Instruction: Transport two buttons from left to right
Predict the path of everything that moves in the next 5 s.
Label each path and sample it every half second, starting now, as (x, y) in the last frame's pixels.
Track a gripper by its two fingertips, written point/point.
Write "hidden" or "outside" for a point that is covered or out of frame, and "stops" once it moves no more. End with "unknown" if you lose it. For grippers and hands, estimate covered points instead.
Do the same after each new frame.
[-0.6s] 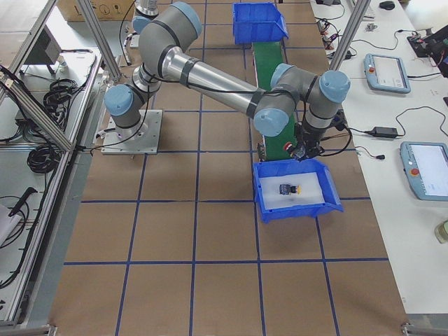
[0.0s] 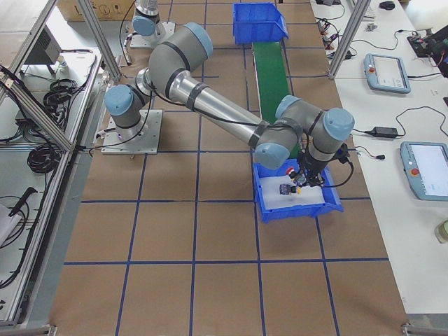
red push button: (297, 176) (302, 180) (307, 183) (311, 187) (310, 191) stops
robot's right gripper: (301, 175)/(306, 185) (308, 181)/(314, 191) (314, 182)/(319, 191) (314, 183)/(320, 193) (313, 180)/(321, 194) (315, 166)/(325, 182) (316, 110)/(328, 124) (297, 62)/(307, 75) (270, 49)/(279, 64) (251, 53)/(256, 68) (249, 55)/(253, 69)

